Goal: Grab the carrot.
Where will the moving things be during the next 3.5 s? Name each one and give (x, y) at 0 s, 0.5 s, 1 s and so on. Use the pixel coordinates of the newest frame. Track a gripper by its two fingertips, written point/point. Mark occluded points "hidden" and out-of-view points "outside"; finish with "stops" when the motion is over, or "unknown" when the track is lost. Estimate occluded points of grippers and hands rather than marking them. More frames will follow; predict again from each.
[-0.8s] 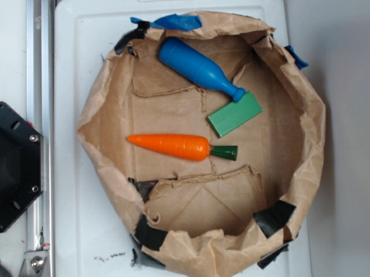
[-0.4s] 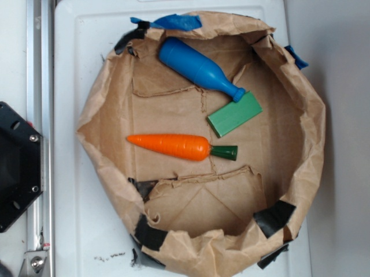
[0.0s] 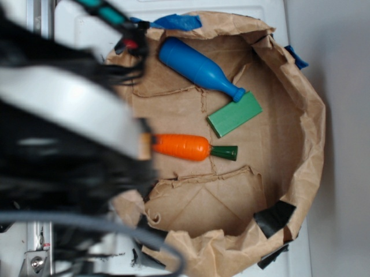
orange toy carrot: (183, 147) (183, 147) (183, 145) (184, 139) (184, 139) (184, 144) (181, 140) (207, 145)
robot's right gripper: (114, 129)/(107, 213) (184, 111)/(171, 174) (174, 118)/(165, 165) (177, 121)/(170, 167) (176, 121)/(169, 167) (173, 132)/(169, 162) (171, 127)/(165, 159) (187, 126)/(187, 170)

